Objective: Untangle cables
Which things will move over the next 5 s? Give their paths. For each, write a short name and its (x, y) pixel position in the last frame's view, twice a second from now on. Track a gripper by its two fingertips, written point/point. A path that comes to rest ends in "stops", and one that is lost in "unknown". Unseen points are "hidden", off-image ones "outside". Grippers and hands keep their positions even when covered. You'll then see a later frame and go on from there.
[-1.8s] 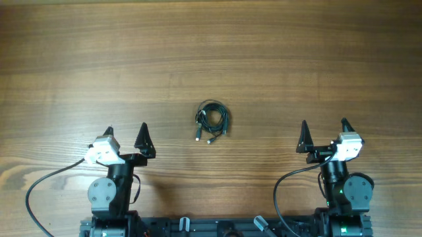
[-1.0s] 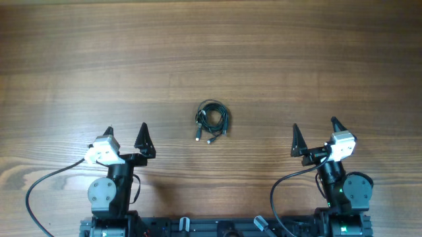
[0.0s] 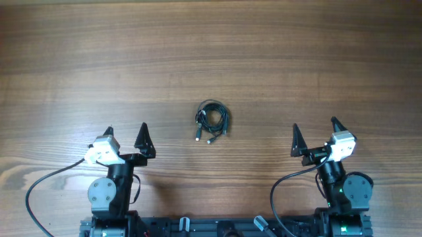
tangled black cables: (212, 120) (212, 120) (212, 120) (212, 120) (212, 120) (212, 120) (212, 120) (212, 120) (212, 120) (208, 110) (205, 93)
robot's left gripper: (112, 127)/(143, 124) (112, 127)/(143, 124) (112, 127)/(143, 124) (113, 111)/(150, 120) (140, 88)/(172, 89) (150, 110)/(180, 103) (138, 101)/(167, 89) (141, 105)/(169, 91) (141, 105)/(169, 91) (145, 104)/(171, 90) (161, 101)/(187, 90)
robot's right gripper: (295, 124)/(330, 118) (295, 124)/(331, 118) (294, 125)/(329, 118) (286, 128)/(321, 115) (302, 117)/(341, 108) (259, 119)/(287, 104) (212, 118)/(243, 116) (212, 96)/(234, 94) (212, 111)/(228, 106) (217, 110)/(217, 110) (203, 75)/(203, 75)

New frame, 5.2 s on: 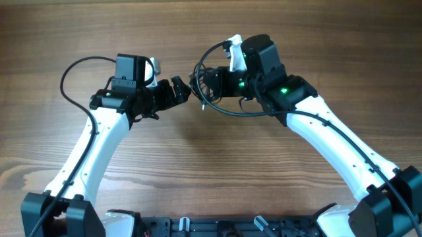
tangled black cables: (205, 85) (192, 83) (188, 88) (195, 85) (201, 83) (204, 86) (203, 97) (201, 108) (198, 112) (195, 114) (192, 109)
robot's left gripper: (164, 101)/(189, 91) (171, 95)/(191, 87) (178, 74)/(189, 72) (176, 81)/(189, 77) (157, 67)/(166, 61) (197, 79)/(202, 78) (177, 71)/(183, 69) (143, 85)/(159, 73) (133, 91)/(154, 73) (153, 90)/(175, 77) (161, 86)/(182, 75)
robot's right gripper: (205, 80)/(205, 80) (193, 76)/(193, 76) (234, 75)/(234, 75) (198, 64)/(199, 64) (201, 68)/(201, 68) (196, 66)/(196, 66) (217, 60)/(239, 69) (205, 90)/(221, 94) (196, 111)/(201, 112) (176, 67)/(176, 67) (207, 26)/(207, 26)

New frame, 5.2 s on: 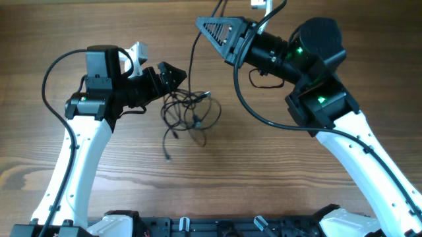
tangled black cables: (191, 105) (208, 96) (200, 92) (198, 90) (210, 89) (200, 84) (211, 83) (220, 90) (226, 98) (227, 93) (227, 90)
robot's left gripper: (165, 85)/(185, 74) (172, 80)/(188, 67) (192, 87)/(192, 87) (131, 75)/(140, 60) (198, 84)/(206, 72) (165, 86)/(166, 85) (167, 63)/(168, 60) (167, 83)/(182, 62) (186, 85)/(196, 63) (203, 97)/(216, 75) (206, 87)/(214, 75)
robot's right gripper: (198, 22)/(198, 22) (206, 23)/(207, 23) (205, 13)/(205, 14) (222, 7)/(222, 7) (209, 12)/(209, 12) outside (291, 1)/(291, 1) outside outside outside outside

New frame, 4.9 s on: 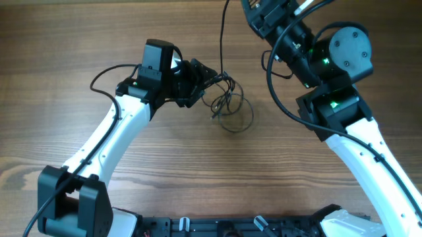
tangled black cables: (228, 90) (207, 83) (215, 86) (260, 109) (241, 105) (207, 92) (166, 73) (152, 80) (204, 99) stops
robot's left gripper: (205, 90)/(216, 73) (166, 83)/(166, 83) (127, 87)/(137, 71) (199, 84)/(218, 67) (233, 98)/(252, 83) (227, 88)/(227, 88) (143, 42)/(143, 42) (55, 64)/(55, 64) (51, 77)/(53, 62) (195, 86)/(218, 74) (196, 80)/(212, 80)
robot's right gripper: outside outside outside outside outside outside outside (321, 25)/(321, 25) (303, 18)/(303, 18) (280, 17)/(280, 17) (277, 17)/(278, 18)

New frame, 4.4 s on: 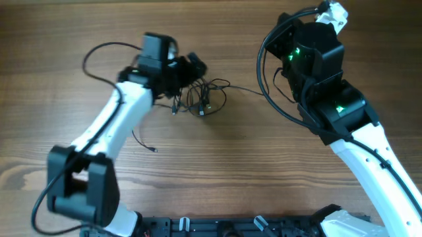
tangled black cables: (204, 99) (204, 99) (204, 99) (204, 99) (204, 95) (199, 55) (183, 47) (160, 63) (136, 78) (144, 86) (160, 93)
robot's left gripper: (183, 82)/(205, 67) (196, 82)/(215, 81) (191, 64)/(216, 70) (189, 77)/(205, 89) (198, 78)/(205, 84) (203, 70)/(203, 70) outside outside outside outside (119, 35)/(119, 35)
robot's right gripper: (282, 17)/(282, 17) (277, 17)/(278, 18) (277, 18)/(278, 19) (277, 20)/(278, 20) (277, 20)/(278, 20) (278, 23)/(278, 24) (302, 41)/(302, 41) (340, 37)/(340, 37) outside outside outside

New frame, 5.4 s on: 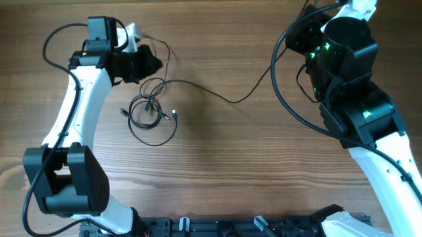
tangled black cables: (173, 99) (173, 99) (173, 99) (239, 102) (244, 105) (244, 105) (244, 105) (244, 104) (252, 92) (233, 87) (224, 84)
robot's left gripper: (161, 65)/(164, 64) (188, 72)/(203, 75) (218, 73)/(240, 93) (190, 64)/(219, 74) (223, 100)/(247, 111) (224, 99)/(232, 103) (219, 80)/(236, 90) (232, 99)/(243, 111) (243, 74)/(243, 74) (192, 60)/(196, 60) (254, 47)/(269, 59)
robot's right gripper: (308, 8)/(308, 8) (306, 12)/(306, 12) (316, 2)/(316, 2) outside outside outside outside outside outside outside outside

